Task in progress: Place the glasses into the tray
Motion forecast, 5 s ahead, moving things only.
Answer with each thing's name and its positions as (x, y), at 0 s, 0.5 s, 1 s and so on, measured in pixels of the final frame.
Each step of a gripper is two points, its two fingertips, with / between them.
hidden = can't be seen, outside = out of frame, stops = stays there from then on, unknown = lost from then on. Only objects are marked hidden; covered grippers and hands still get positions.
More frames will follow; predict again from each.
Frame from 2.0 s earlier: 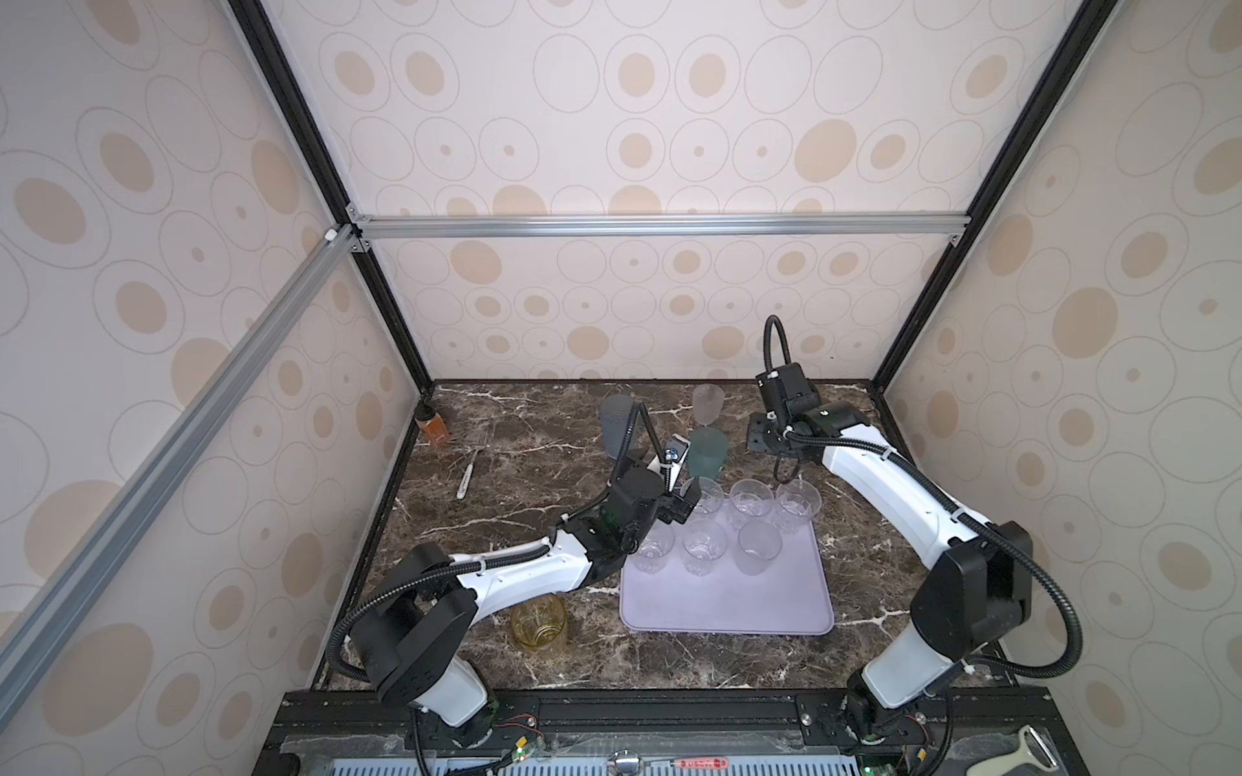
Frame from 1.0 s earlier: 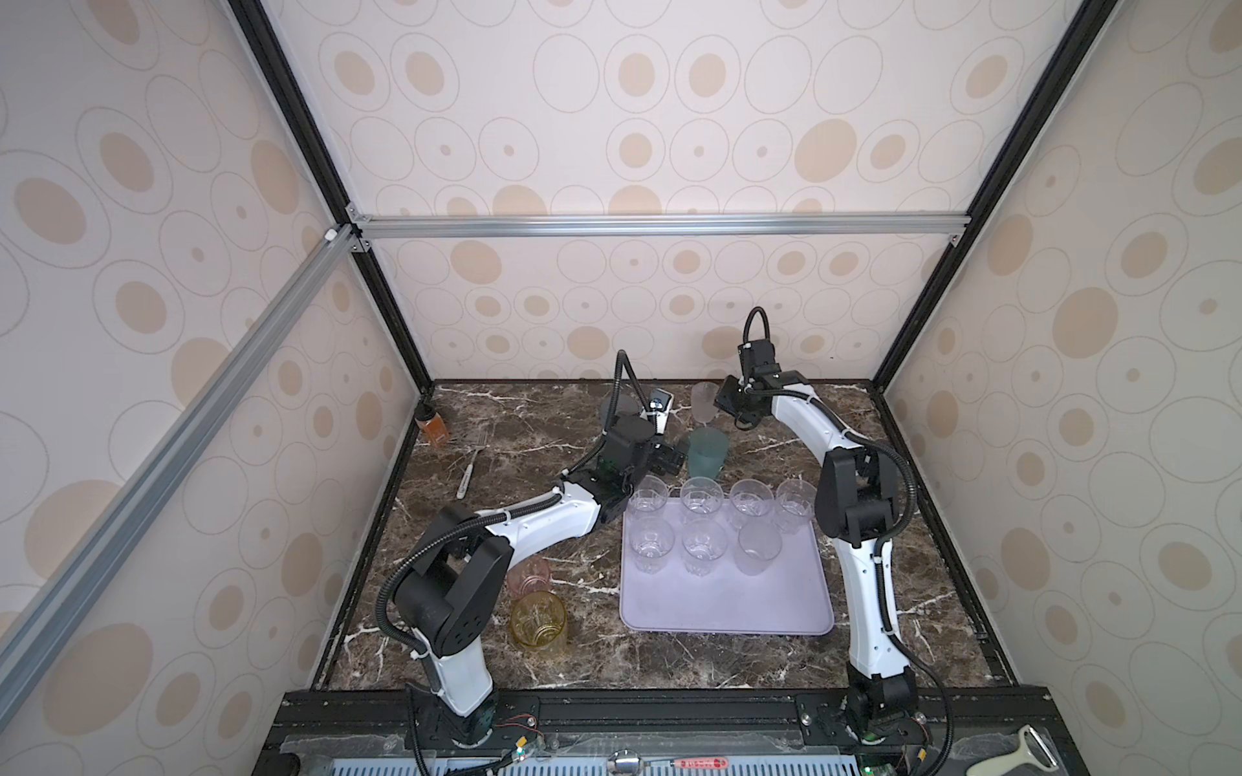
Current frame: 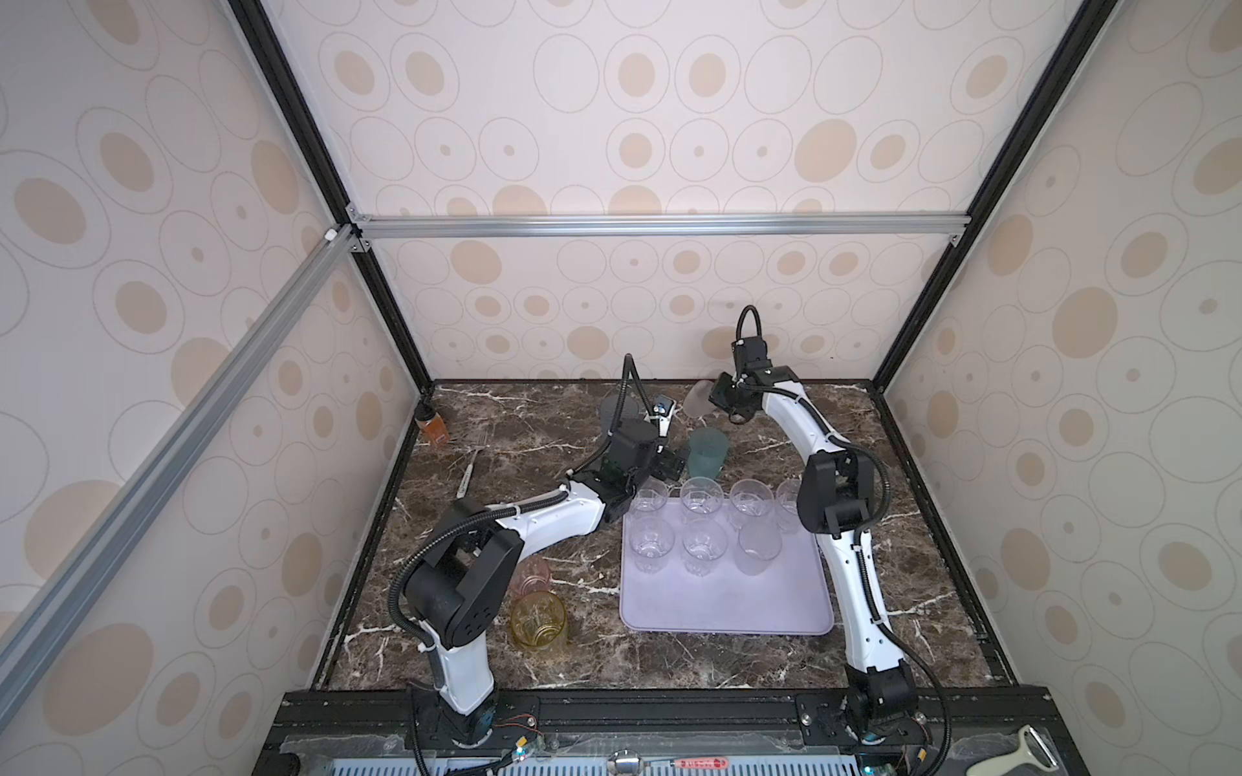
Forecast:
frosted clear glass: (701, 402) (706, 386) (706, 400) (739, 456) (796, 520) (802, 533) (800, 538) stops
robot's left gripper: (642, 422)/(685, 442) (643, 411)/(685, 434) (655, 423)/(698, 454) (676, 473)/(711, 516) (704, 516)/(730, 564) (711, 508)/(734, 559) (713, 512)/(733, 563) (712, 511)/(732, 562) (711, 510)/(732, 561) (696, 485)/(724, 532) (602, 427)/(637, 440)
robot's right gripper: (719, 394)/(721, 395) (727, 382)/(728, 383) (729, 401)/(729, 401) (763, 456)/(764, 457) (824, 519)/(825, 519) (836, 537)/(837, 537) (824, 532)/(825, 533) (823, 534)/(824, 534) (820, 538)/(829, 540) (822, 506)/(840, 509) (779, 466)/(795, 471)

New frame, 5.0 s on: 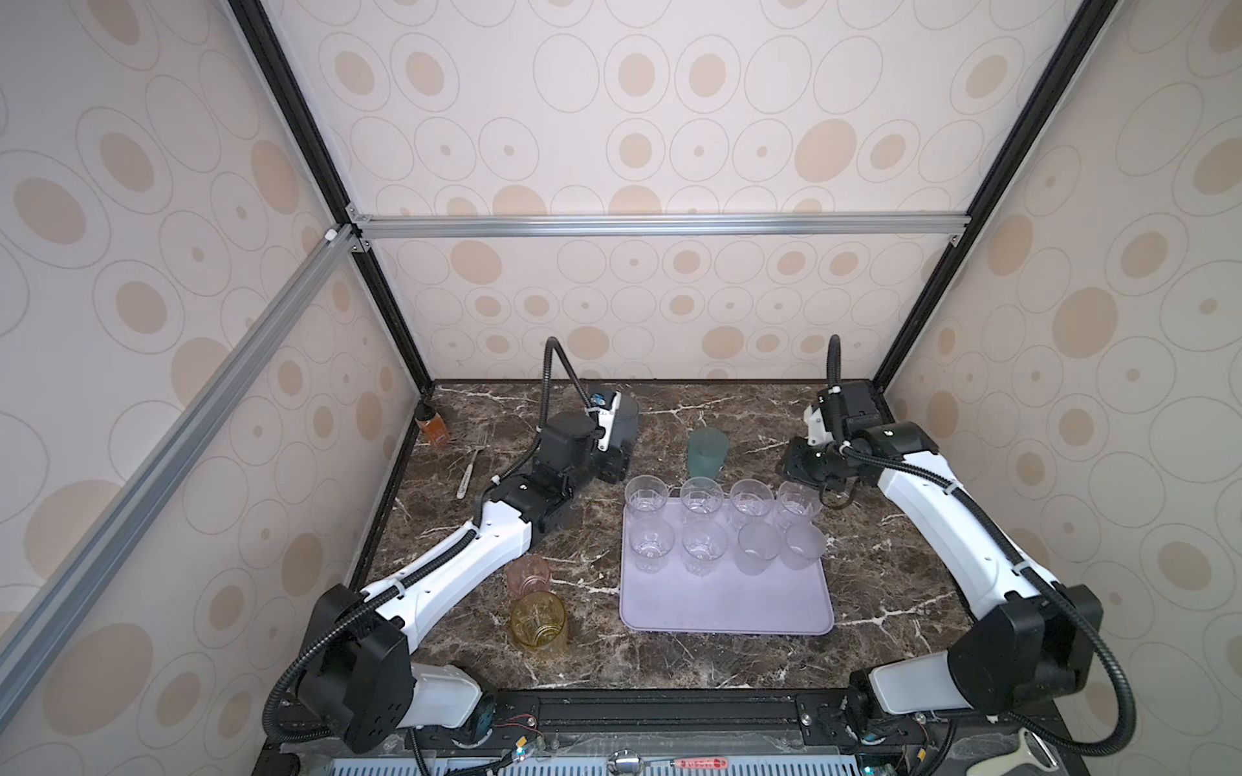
robot's left gripper: (602, 427)/(637, 440) (571, 445)/(600, 449) (560, 446)/(591, 447) (551, 450)/(585, 450) (555, 451)/(589, 451) (576, 411)/(606, 411) (590, 406)/(612, 407) (601, 404)/(609, 404) (603, 409)/(605, 410) (609, 404)/(611, 404) (620, 422)/(623, 422)
robot's right gripper: (779, 466)/(795, 471) (743, 452)/(758, 457) (723, 447)/(737, 451) (712, 443)/(727, 447) (701, 442)/(716, 445) (694, 446)/(709, 448) (696, 454)/(712, 456) (695, 453)/(712, 454) (687, 454)/(707, 455) (652, 439)/(677, 437) (651, 417)/(677, 415)

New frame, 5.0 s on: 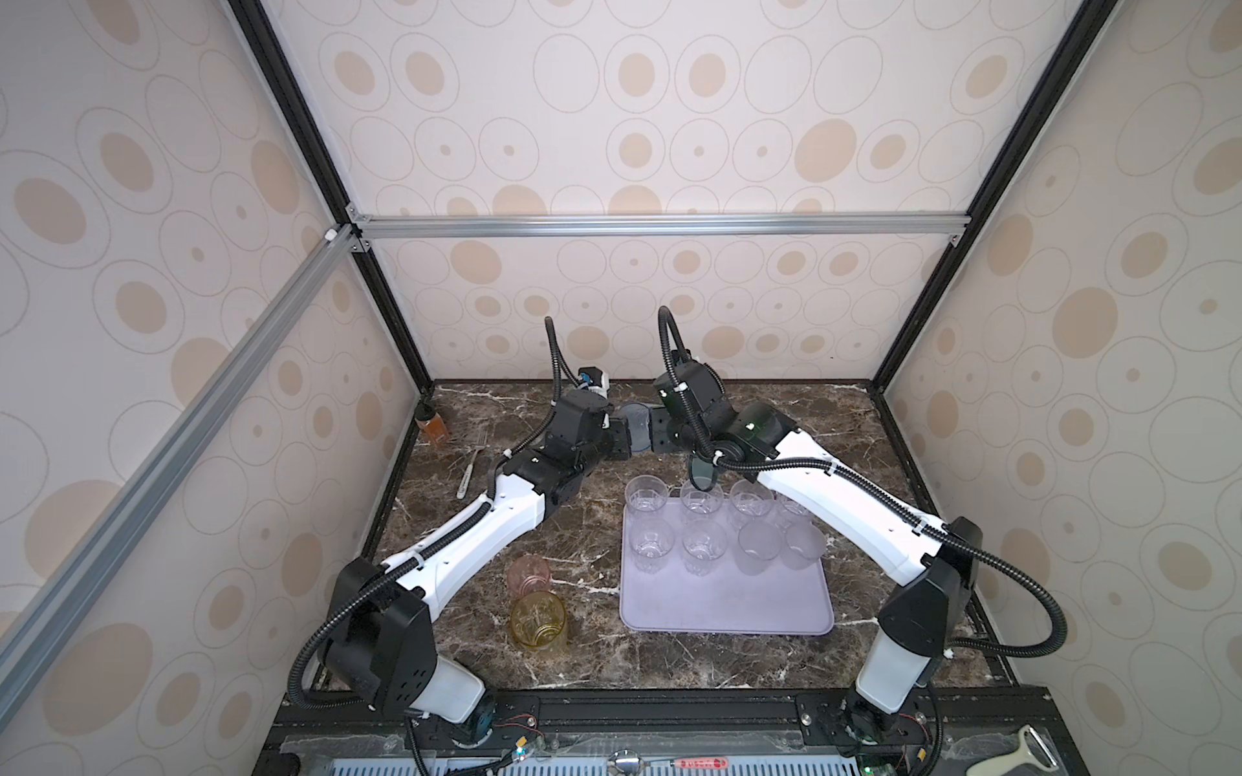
blue glass: (642, 429) (650, 440) (650, 440) (649, 439) (643, 436) (638, 435) (637, 438) (648, 455) (661, 506) (662, 555) (657, 579)
robot's left gripper: (620, 422)/(623, 422) (632, 428)/(634, 427) (631, 425)/(640, 424) (624, 420)/(646, 418) (605, 413)/(637, 411) (587, 405)/(623, 403) (561, 396)/(599, 394) (547, 412)/(584, 411) (551, 441)/(587, 441) (560, 460)/(596, 462) (568, 465)/(603, 468)
robot's right gripper: (651, 417)/(677, 415) (661, 415)/(669, 413) (669, 414)/(673, 413) (667, 414)/(669, 413) (664, 413)/(665, 412) (659, 416)/(660, 416) (656, 420)/(657, 419) (674, 437)/(676, 436) (689, 487)/(691, 487) (685, 537)/(687, 536) (674, 561)/(675, 560)

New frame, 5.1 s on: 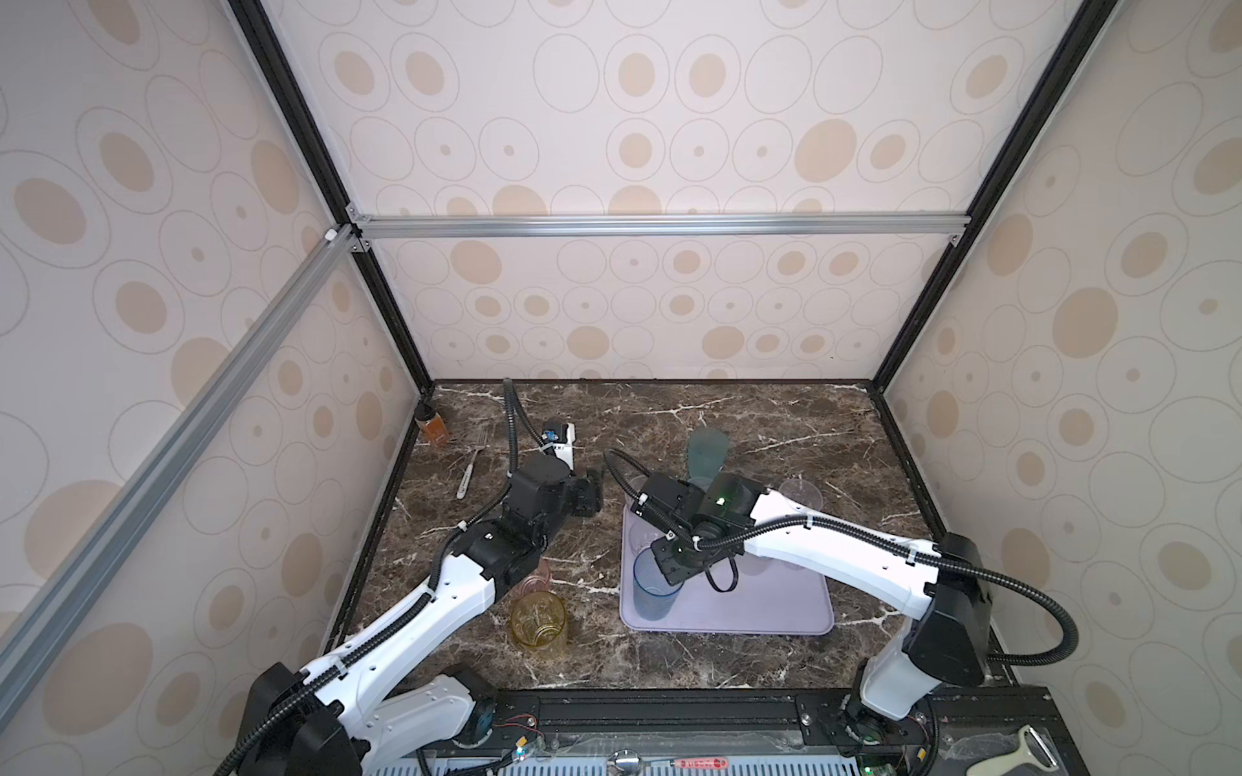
yellow glass: (538, 621) (538, 621) (538, 621) (538, 621) (538, 621) (538, 621) (538, 620) (543, 619) (560, 568) (609, 517) (669, 485)
robot's left gripper: (568, 465)/(603, 468) (569, 468)/(604, 470) (566, 467)/(602, 470) (552, 458)/(590, 462) (494, 458)/(535, 457) (449, 488)/(487, 477) (452, 489)/(489, 478) (454, 489)/(491, 478) (453, 476)/(490, 465) (496, 457)/(534, 453) (581, 459)/(618, 467)
robot's right gripper: (672, 562)/(673, 562) (668, 562)/(669, 562) (662, 564)/(677, 557) (663, 522)/(682, 515) (618, 525)/(635, 519) (553, 571)/(569, 560) (538, 602)/(553, 590) (553, 594)/(555, 593) (570, 546)/(571, 545) (613, 475)/(615, 474) (685, 456)/(687, 455)

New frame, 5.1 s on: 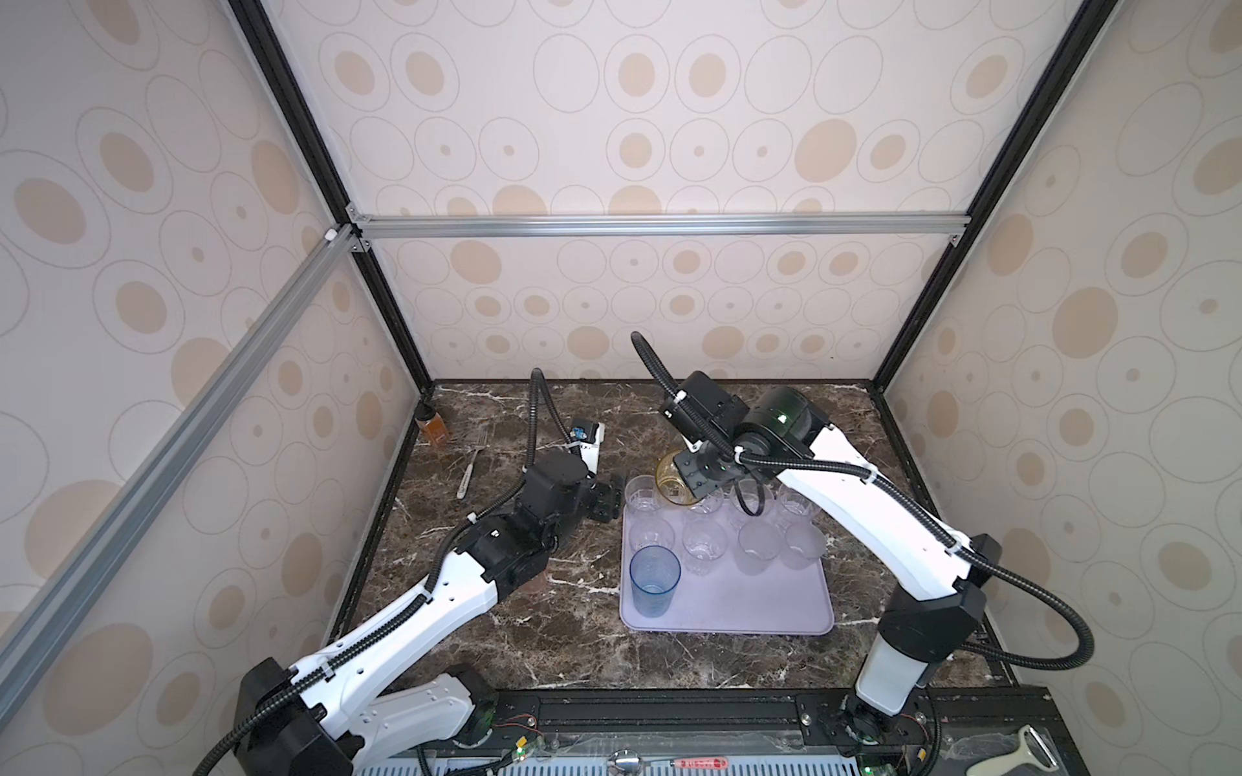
yellow glass: (681, 479) (722, 535) (716, 557) (716, 557) (725, 569) (718, 577) stops
robot's left gripper: (590, 462)/(627, 472) (612, 472)/(648, 485) (617, 472)/(653, 485) (617, 473)/(654, 486) (618, 472)/(655, 485) (617, 477)/(654, 490) (617, 477)/(654, 491) (614, 476)/(651, 490) (607, 451)/(646, 467) (641, 426)/(678, 442) (682, 410)/(709, 419)
robot's right gripper: (698, 464)/(700, 463) (741, 522)/(743, 522) (732, 545)/(734, 544) (734, 546)/(736, 546) (744, 567)/(746, 567) (726, 570)/(727, 570) (728, 572)/(730, 571) (723, 571)/(740, 563) (741, 497)/(762, 491) (749, 438)/(768, 441) (739, 437)/(757, 441)

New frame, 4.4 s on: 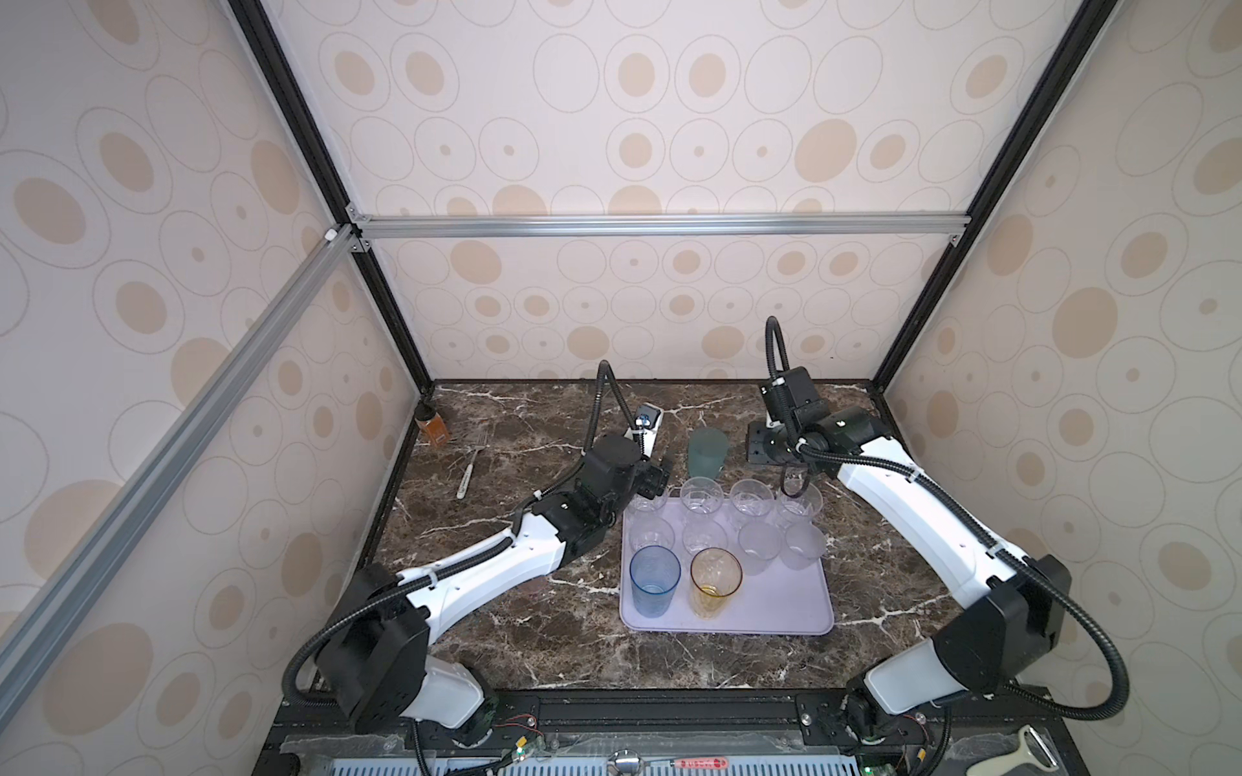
teal glass: (706, 456) (706, 455) (706, 454) (707, 453) (711, 449) (717, 438) (724, 425) (724, 431) (725, 430) (760, 446) (807, 515)
robot's left gripper: (633, 432)/(670, 449) (681, 404)/(709, 414) (687, 423)/(708, 430) (689, 430)/(700, 434) (694, 429)/(695, 430) (695, 412)/(695, 412) (702, 412)/(703, 412) (700, 420)/(701, 420) (696, 410)/(718, 415) (639, 427)/(676, 440) (614, 447)/(652, 461)
robot's right gripper: (751, 442)/(772, 443) (737, 440)/(755, 444) (749, 438)/(767, 442) (749, 441)/(767, 446) (752, 440)/(770, 444) (748, 425)/(769, 431) (733, 414)/(753, 417) (737, 421)/(741, 421) (743, 419)/(745, 419) (781, 432)/(782, 432) (840, 509)/(841, 509)

